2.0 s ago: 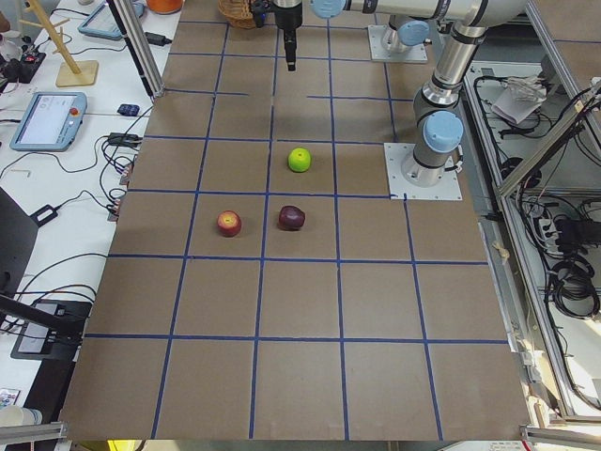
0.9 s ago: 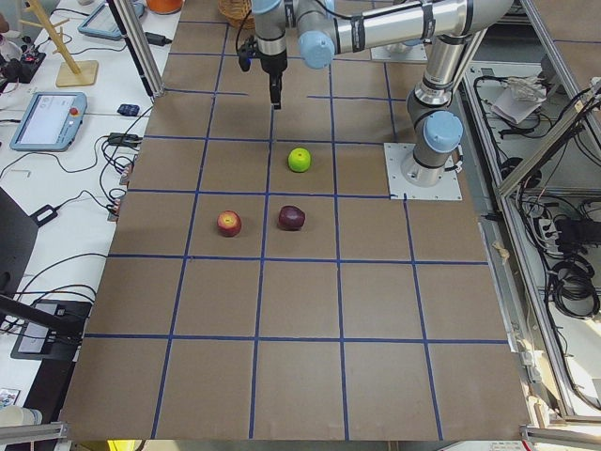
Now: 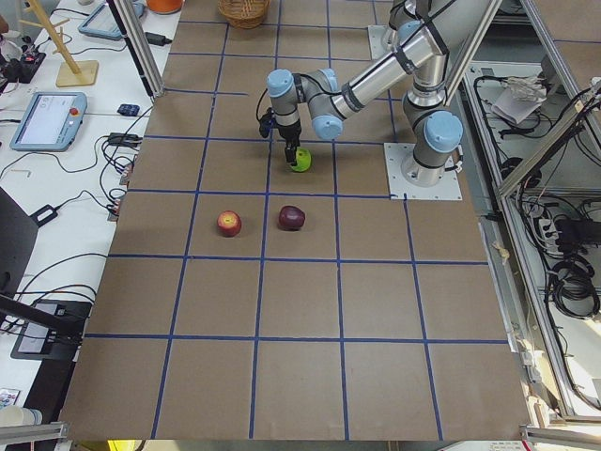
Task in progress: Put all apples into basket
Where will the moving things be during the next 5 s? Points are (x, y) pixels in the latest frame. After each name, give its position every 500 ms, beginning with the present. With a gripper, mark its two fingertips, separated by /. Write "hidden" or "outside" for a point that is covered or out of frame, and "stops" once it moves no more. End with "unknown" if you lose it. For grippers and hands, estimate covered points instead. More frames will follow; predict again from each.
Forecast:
green apple: (300, 160) (300, 160) (290, 139) (278, 116) (270, 97) (272, 94) (271, 96) (271, 96) (271, 96) (271, 96) (269, 87)
robot's left gripper: (295, 165)/(297, 147) (297, 168)/(300, 151) (293, 162)/(291, 147) (277, 125)/(269, 112) (277, 104)/(267, 93) (278, 100)/(267, 88) (269, 119)/(264, 104) (272, 157)/(277, 140) (276, 203)/(287, 182) (283, 226)/(294, 205) (283, 231)/(293, 211)
robot's right gripper: outside outside outside outside (294, 3)/outside (284, 13)/outside (275, 25)/(278, 12) (267, 49)/(271, 35) (258, 84)/(264, 71) (262, 98)/(267, 84) (268, 104)/(273, 91)

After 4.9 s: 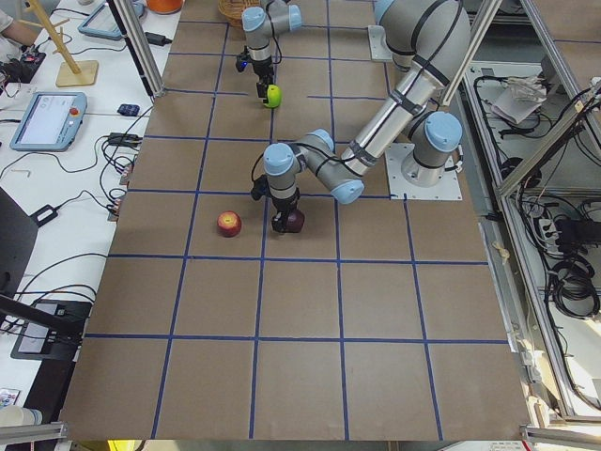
green apple: (271, 96) (262, 64) (252, 32) hidden hidden hidden hidden hidden hidden hidden hidden
dark red apple: (292, 221) (280, 188) (267, 154) (266, 131) (270, 111) (273, 92) stops
robot's left gripper: (283, 231)/(293, 211) (280, 222)/(286, 205) (262, 172)/(264, 156) (263, 123)/(258, 110) (276, 100)/(268, 89) (277, 99)/(267, 86) (267, 93)/(259, 78) (242, 125)/(243, 107) (229, 189)/(238, 167) (226, 228)/(237, 206) (228, 238)/(239, 215)
robot's right gripper: (267, 104)/(272, 90) (267, 98)/(271, 86) (249, 45)/(255, 34) outside outside outside outside outside (254, 19)/(252, 8) (276, 61)/(270, 49) (281, 83)/(273, 71)

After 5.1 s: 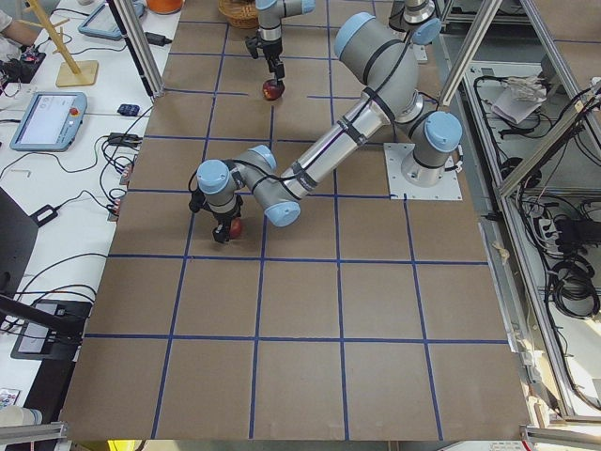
red-yellow apple: (230, 226) (233, 210) (245, 181) (260, 143) (272, 106) (275, 95) stops
robot's left gripper: (227, 239)/(238, 216) (227, 226)/(235, 208) (245, 193)/(250, 175) (262, 154)/(262, 138) (275, 114)/(270, 100) (284, 96)/(277, 84) (279, 96)/(270, 80) (277, 84)/(269, 68) (286, 71)/(287, 55) (291, 68)/(291, 51) (289, 67)/(288, 49)
robot's right gripper: (280, 86)/(273, 74) (280, 91)/(273, 80) (279, 95)/(272, 85) (267, 78)/(263, 69) (243, 13)/(245, 4) outside (249, 2)/outside (248, 2)/outside outside (258, 11)/outside (266, 45)/(268, 33)

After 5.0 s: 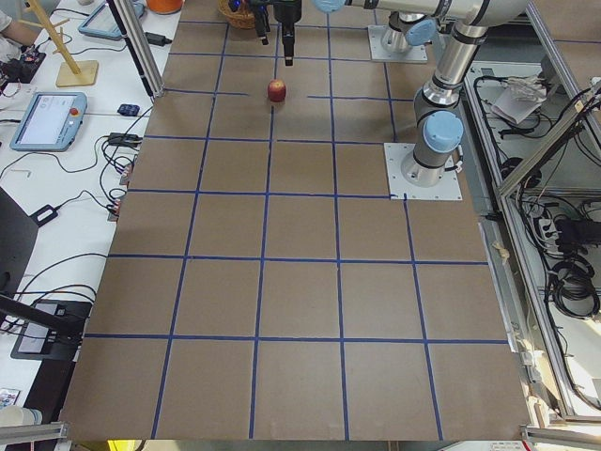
red-yellow apple: (276, 91) (276, 91) (276, 91) (276, 91) (276, 91) hidden hidden hidden hidden hidden (242, 8)
robot's right gripper: (266, 45)/(268, 33) (268, 77)/(271, 64) (273, 90)/(276, 76) (272, 96)/(276, 82) (278, 99)/(281, 86) (269, 78)/(272, 67) (260, 15)/(263, 5) outside (250, 9)/outside (248, 8)/outside outside

